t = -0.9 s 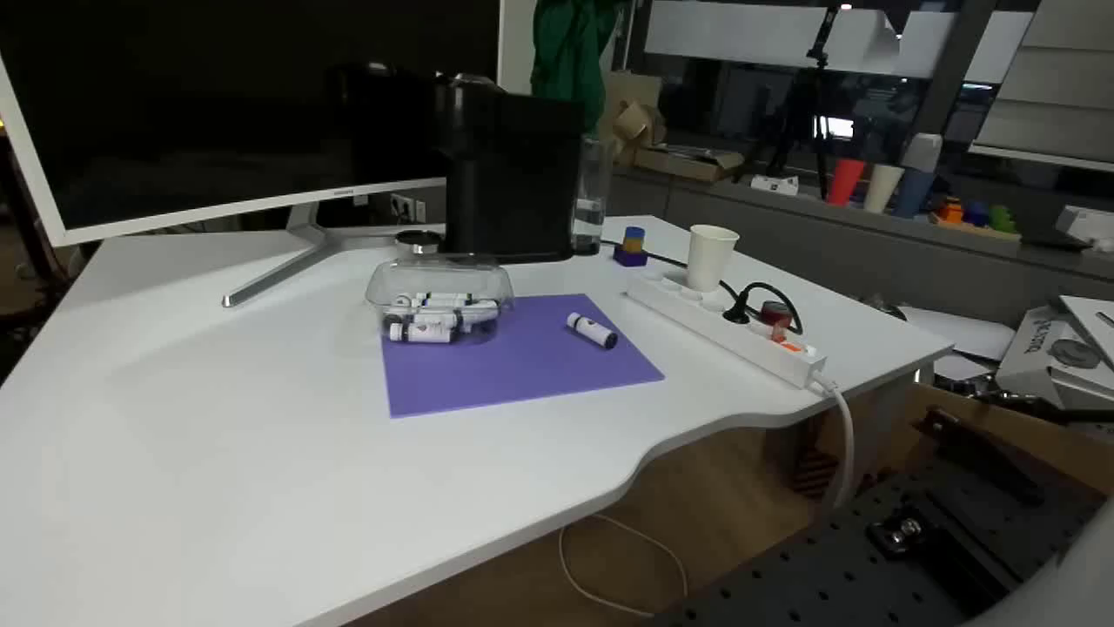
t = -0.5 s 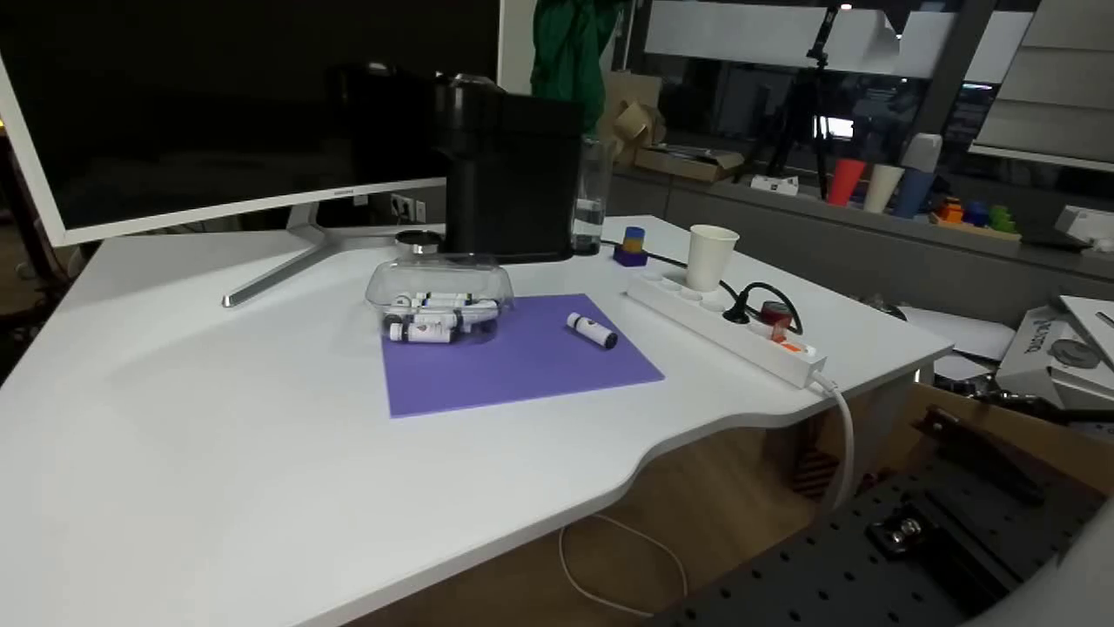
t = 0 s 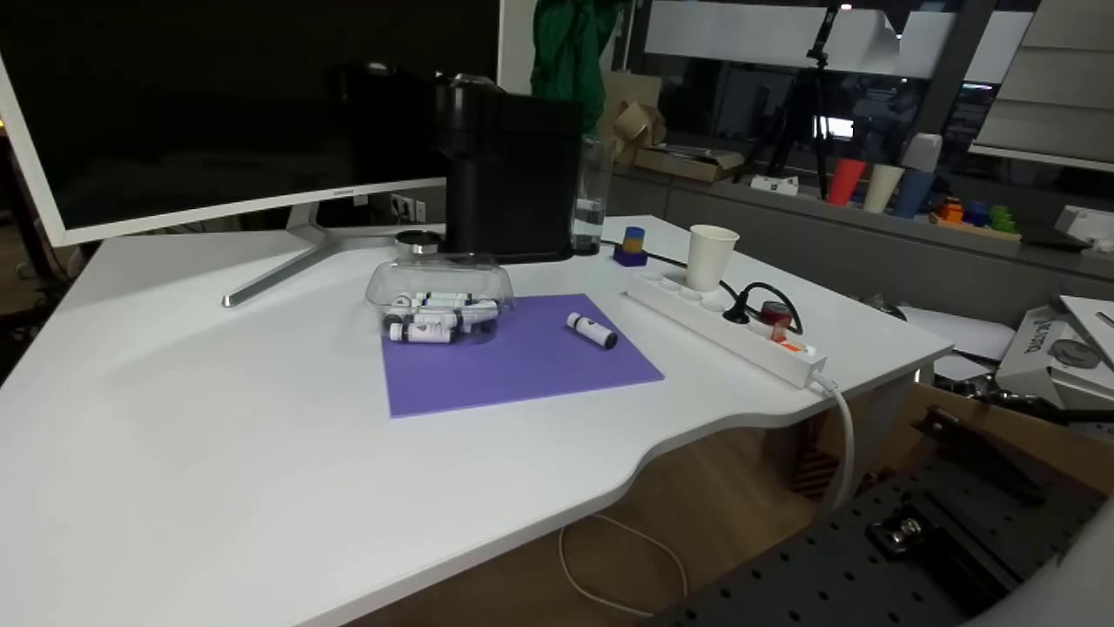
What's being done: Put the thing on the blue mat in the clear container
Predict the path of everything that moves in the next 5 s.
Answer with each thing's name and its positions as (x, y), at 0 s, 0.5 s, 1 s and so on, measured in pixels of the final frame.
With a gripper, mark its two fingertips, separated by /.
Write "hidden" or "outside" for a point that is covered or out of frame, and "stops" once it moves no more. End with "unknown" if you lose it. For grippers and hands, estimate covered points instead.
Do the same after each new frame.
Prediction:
small white-labelled vial: (592, 331) (592, 331) (592, 331) (592, 331) (592, 331) (592, 331) (592, 331) (592, 331) (573, 317) (525, 282) (476, 247)
black robot gripper: outside (572, 29)/(651, 63) (551, 128)/(627, 164) (548, 177)/(613, 190) (588, 248)/(641, 237) (589, 292)/(635, 274) (577, 313)/(617, 295) (580, 331)/(608, 316) (562, 327)/(583, 315) (513, 292)/(535, 281) (465, 257)/(487, 247)

